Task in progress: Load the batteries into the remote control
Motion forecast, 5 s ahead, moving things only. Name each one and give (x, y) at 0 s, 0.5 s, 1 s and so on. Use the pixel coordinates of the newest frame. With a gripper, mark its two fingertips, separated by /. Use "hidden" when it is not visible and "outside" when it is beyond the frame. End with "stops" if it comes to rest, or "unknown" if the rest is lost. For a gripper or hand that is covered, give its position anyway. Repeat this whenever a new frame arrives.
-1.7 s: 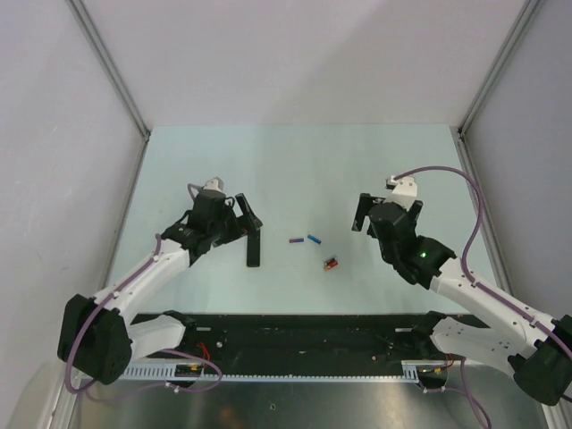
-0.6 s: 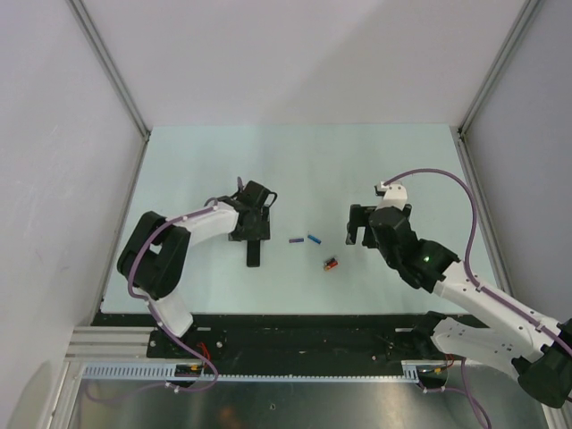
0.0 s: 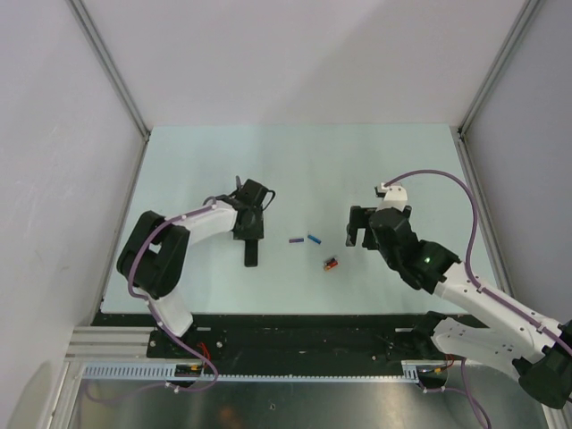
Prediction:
black remote control: (251, 246) (276, 220) (293, 202) (299, 197) (306, 194) (309, 202) (308, 201) (308, 202) (309, 203) (315, 202) (314, 210)
robot's left gripper: (246, 238)/(257, 237) (267, 208)/(278, 207) (296, 194)/(301, 194) (300, 186)/(302, 187) (311, 184)/(307, 185) (314, 191)/(309, 193) (314, 190)/(309, 191) (313, 192)/(309, 194) (313, 190)/(307, 194) (306, 184)/(302, 188) (299, 196)/(307, 201)
robot's right gripper: (349, 227)/(381, 226) (336, 229)/(366, 226) (314, 235)/(329, 230) (317, 224)/(324, 218) (332, 228)/(324, 219) (320, 226)/(321, 217) (300, 232)/(310, 222) (297, 226)/(308, 217) (298, 225)/(303, 220) (308, 224)/(316, 219) (307, 236)/(319, 231)

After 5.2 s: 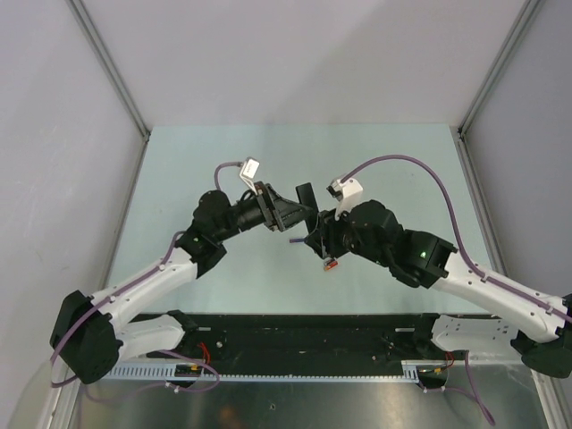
black remote control: (311, 217) (309, 221) (307, 220) (294, 217) (297, 230) (298, 228) (299, 226) stops
black battery cover: hidden hidden hidden (301, 237) (302, 251) (303, 249) (304, 246) stops
robot's left gripper: (305, 206)/(314, 210) (313, 208)/(319, 209) (313, 207)/(314, 207) (299, 205)/(300, 205) (304, 219)/(304, 219) (307, 221)/(307, 221) (306, 213)/(306, 213) stops
robot's right gripper: (307, 238)/(318, 233) (305, 241)/(316, 235) (295, 246)/(324, 231) (335, 237)/(363, 230) (317, 238)/(336, 236) (303, 240)/(313, 240) (298, 237)/(302, 240) (296, 239)/(298, 240) stops

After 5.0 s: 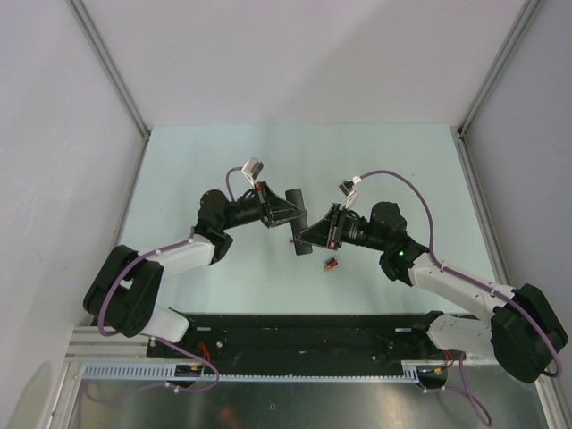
black remote control: (299, 222) (299, 223) (293, 210) (290, 205) (289, 206) (289, 209) (290, 211) (290, 211) (290, 211) (291, 208) (292, 206)
black battery cover: (303, 243) (302, 244) (299, 230) stops
robot's left gripper: (306, 210)/(306, 209) (306, 210)/(306, 209) (302, 202)/(302, 202) (296, 192)/(296, 192) stops
robot's right gripper: (295, 238)/(296, 238) (294, 239)/(296, 239) (295, 244)/(298, 245) (295, 245)/(304, 247) (296, 236)/(319, 231) (296, 238)/(321, 231) (291, 240)/(313, 233) (291, 236)/(307, 231) stops

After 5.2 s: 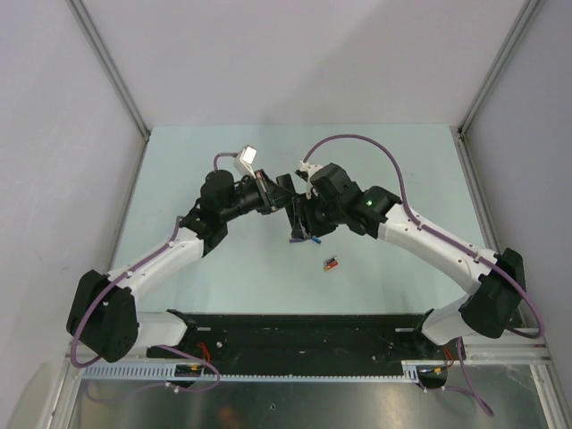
black remote control: (292, 206) (290, 203) (288, 200) (283, 202) (277, 212) (275, 228) (275, 232) (275, 235) (274, 243) (271, 250) (271, 250)
black battery cover: (299, 226) (297, 224) (300, 223) (314, 219) (338, 219) (356, 229) (356, 232) (356, 232) hidden hidden hidden
robot's left gripper: (296, 195)/(297, 195) (294, 192)/(295, 192) (293, 190)/(294, 189) (284, 192)/(284, 192) (279, 204)/(280, 203) (282, 217)/(282, 217) (282, 221)/(283, 221) (282, 222)/(283, 222) (280, 236)/(281, 236) stops
robot's right gripper: (296, 234)/(307, 230) (295, 231)/(306, 228) (295, 229)/(306, 225) (313, 223)/(324, 220) (342, 225)/(354, 224) (350, 233)/(362, 233) (350, 235)/(361, 235) (343, 227)/(366, 226) (331, 259)/(352, 254) (325, 259)/(346, 255) (327, 249)/(345, 247)

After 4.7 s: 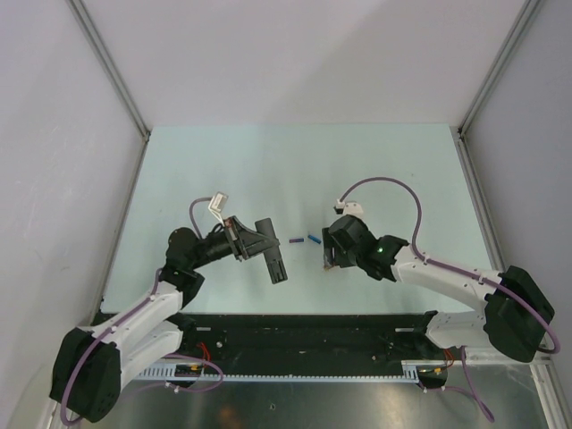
robot's right gripper: (325, 256)/(347, 253) (327, 241)/(341, 239) (325, 245)/(338, 243) (326, 257)/(338, 254) (317, 243)/(328, 240) (297, 235)/(308, 231) (287, 235)/(302, 229) (288, 243)/(304, 239) (288, 242)/(305, 240) stops

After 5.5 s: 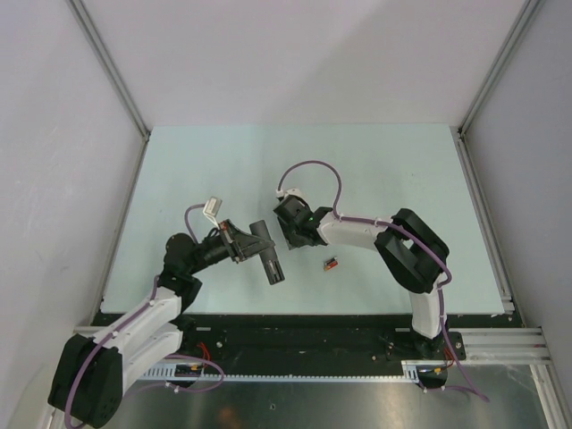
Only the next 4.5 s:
black remote control: (267, 252) (267, 258) (267, 263) (266, 268) stops
robot's left gripper: (273, 241)/(273, 241) (276, 251)/(276, 251) (274, 257)/(274, 257) stops
robot's right gripper: (294, 241)/(306, 236) (293, 240)/(301, 230) (293, 246)/(297, 235) (295, 254)/(298, 242) (291, 259)/(298, 238) (281, 213)/(308, 201) (283, 231)/(304, 234) (287, 249)/(302, 252) stops

